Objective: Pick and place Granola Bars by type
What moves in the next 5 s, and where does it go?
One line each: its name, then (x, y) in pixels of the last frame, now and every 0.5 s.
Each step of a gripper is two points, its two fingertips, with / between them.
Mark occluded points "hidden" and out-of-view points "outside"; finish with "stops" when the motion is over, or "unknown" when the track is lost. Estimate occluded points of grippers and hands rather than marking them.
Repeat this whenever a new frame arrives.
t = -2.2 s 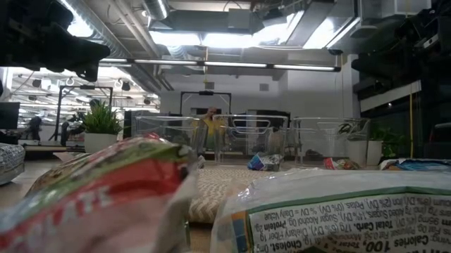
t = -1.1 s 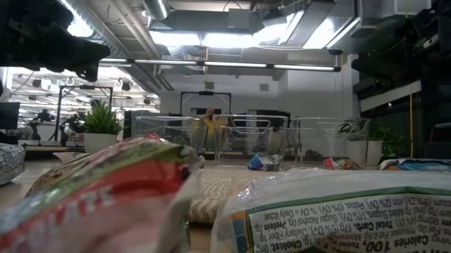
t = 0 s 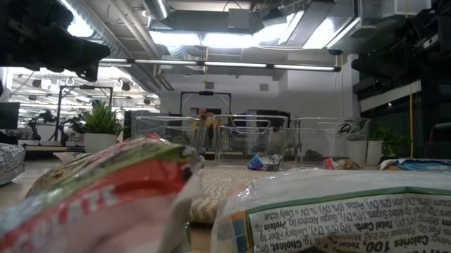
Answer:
red and blue chocolate granola bar: (111, 197) (113, 197) (115, 197) (131, 197) (157, 197) (161, 197) stops
robot's left gripper: (108, 52)/(107, 52) (108, 52)/(107, 52) (108, 52)/(107, 52) (111, 54)/(111, 54) (112, 54)/(111, 53) (117, 53)/(113, 48) (123, 34)/(113, 22) (152, 17)/(139, 2) (182, 84)/(176, 84) (186, 115)/(179, 121) (189, 117)/(176, 125)
robot's right gripper: (352, 65)/(351, 66) (352, 65)/(351, 66) (352, 65)/(351, 66) (352, 65)/(351, 66) (356, 64)/(355, 66) (343, 46)/(333, 56) (317, 35)/(302, 47) (304, 44)/(287, 56) (286, 27)/(273, 41) (285, 29)/(273, 42) (283, 31)/(272, 44)

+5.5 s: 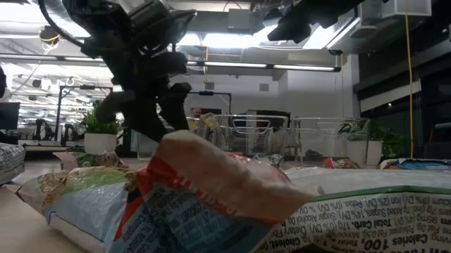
small silver-wrapped granola bar: hidden hidden hidden (195, 128) (200, 67) (196, 57) (189, 62) (183, 68) (180, 95) (177, 122) (175, 136)
robot's left gripper: (189, 138)/(172, 147) (191, 159)/(174, 168) (189, 161)/(179, 166) (207, 138)/(206, 138) (214, 56)/(213, 56) (201, 49)/(201, 50) (193, 61)/(193, 61) (193, 66)/(193, 67) (197, 104)/(197, 104) (192, 132)/(192, 133) (189, 138)/(189, 138)
robot's right gripper: (279, 26)/(268, 38) (280, 27)/(268, 38) (280, 27)/(268, 38) (281, 30)/(270, 41) (286, 36)/(274, 46) (286, 36)/(274, 46) (286, 36)/(274, 46) (286, 36)/(274, 46) (287, 37)/(275, 48) (287, 38)/(276, 49) (291, 42)/(278, 53)

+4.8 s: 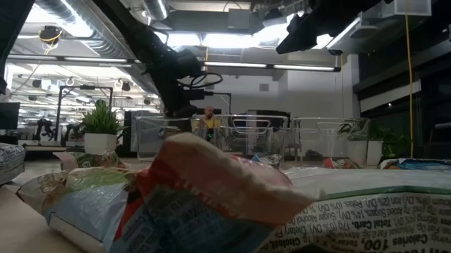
small silver-wrapped granola bar: (176, 133) (174, 140) (171, 146) (171, 149) stops
robot's left gripper: (191, 136)/(191, 136) (187, 143)/(187, 143) (185, 151)/(185, 151) (184, 151)/(185, 152) (181, 143)/(182, 144) (191, 101)/(192, 101) (200, 59)/(200, 58) (178, 50)/(177, 48) (140, 34)/(136, 30) (82, 8)/(70, 0) (75, 27)/(35, 7)
robot's right gripper: (290, 42)/(278, 52) (291, 42)/(279, 53) (292, 43)/(280, 54) (292, 44)/(280, 55) (292, 44)/(280, 55) (295, 47)/(283, 58) (295, 47)/(283, 59) (294, 46)/(283, 58) (297, 41)/(286, 56) (308, 31)/(293, 50) (308, 31)/(294, 49)

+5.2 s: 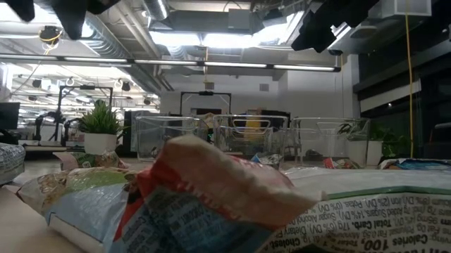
red, green and blue granola bar: (9, 163) (9, 163) (9, 163) (9, 164) (11, 164) (12, 165) (13, 165) (11, 166) (11, 166) (60, 129) (110, 92)
robot's left gripper: (74, 41)/(28, 24) (53, 100)/(6, 97) (19, 136)/outside (9, 154)/outside (15, 153)/outside (27, 140)/outside (35, 146)/outside (22, 154)/outside (13, 156)/outside (2, 157)/(1, 157) (81, 97)/(81, 97)

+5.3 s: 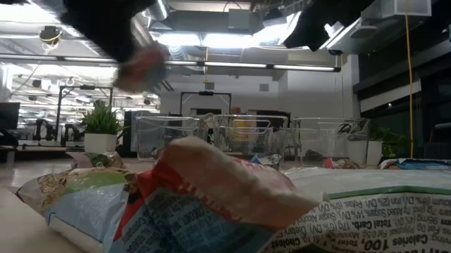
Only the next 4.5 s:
red, green and blue granola bar: (140, 70) (168, 46) (197, 21) (213, 7) (211, 8) (209, 9) (209, 12) (220, 25) (242, 22) (252, 25)
robot's left gripper: (138, 71)/(137, 71) (191, 28)/(191, 28) (197, 19)/(197, 19) (199, 9)/(199, 9) (199, 1)/(199, 1) (199, 2)/(199, 3) outside outside (160, 18)/(161, 22) (160, 20)/(160, 24)
robot's right gripper: (297, 28)/(284, 46) (258, 40)/(245, 50) outside/(227, 20) outside/(225, 20) (222, 4)/(226, 26) (224, 14)/(225, 20) (225, 20)/(226, 23) (237, 28)/(237, 30) (255, 24)/(255, 26) (260, 26)/(261, 28)

